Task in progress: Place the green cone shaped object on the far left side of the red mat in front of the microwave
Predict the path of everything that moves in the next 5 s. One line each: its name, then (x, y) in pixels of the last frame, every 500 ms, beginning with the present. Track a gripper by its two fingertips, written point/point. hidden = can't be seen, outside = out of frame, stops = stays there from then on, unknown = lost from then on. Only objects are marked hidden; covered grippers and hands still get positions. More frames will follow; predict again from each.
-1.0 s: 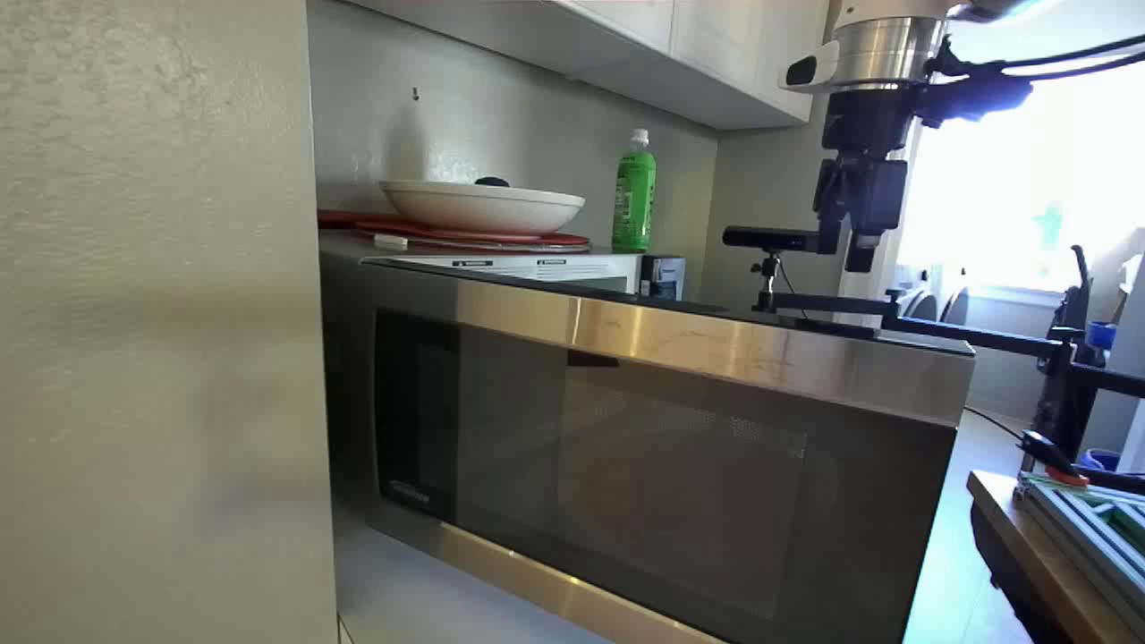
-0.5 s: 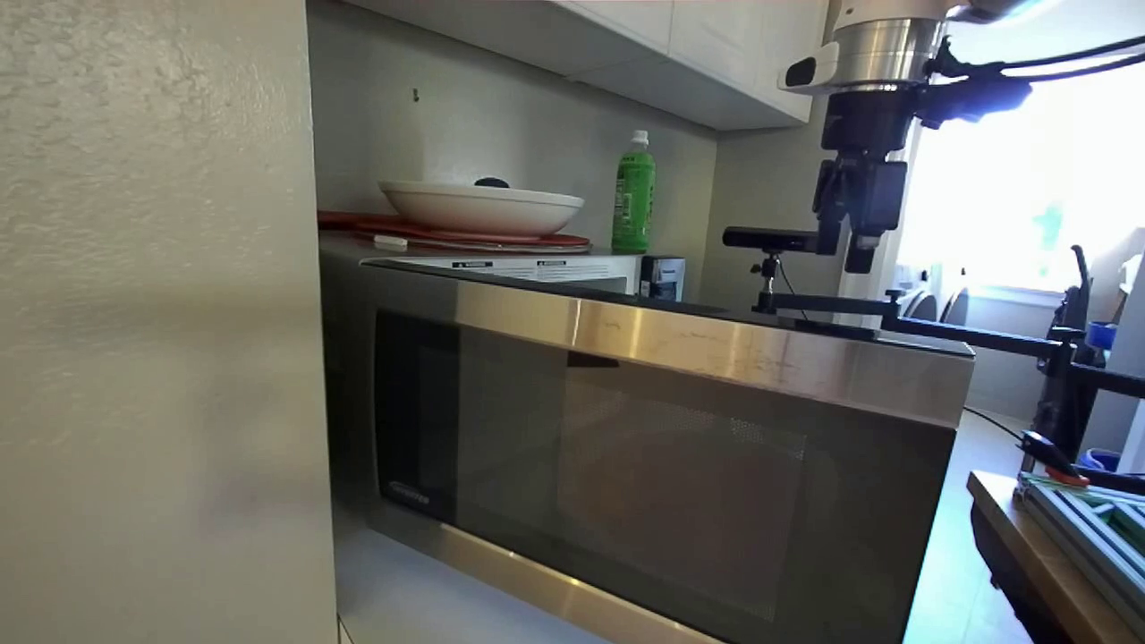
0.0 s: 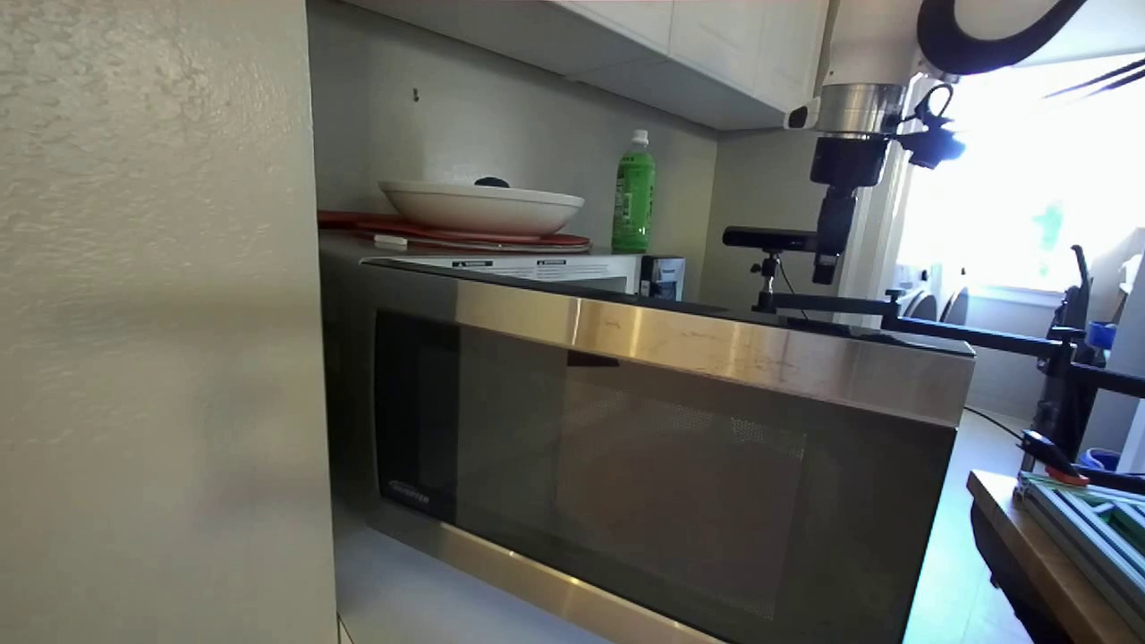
gripper: (822, 267)/(821, 283) (809, 304)/(784, 317) (817, 341)/(778, 356) (814, 347)/(771, 359) (802, 360)/(758, 369) (787, 376)/(741, 383) (773, 394)/(724, 397) (766, 403)/(716, 402) (755, 409)/(711, 408) (736, 414)/(720, 413) (733, 414)/(718, 414)

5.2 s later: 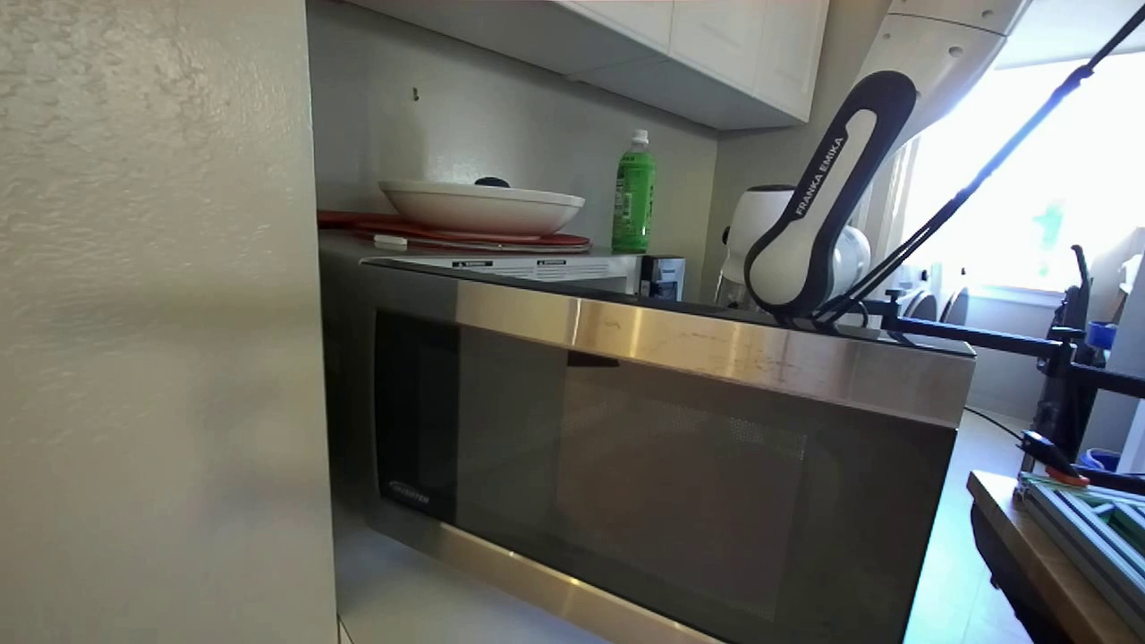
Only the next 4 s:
gripper: (729, 405)/(713, 405) (704, 379)/(688, 378) (685, 394)/(669, 395) (684, 425)/(671, 430) (693, 451)/(684, 459) (713, 473)/(706, 483) (719, 487)/(712, 498) (720, 460)/(701, 483) (754, 384)/(736, 407)

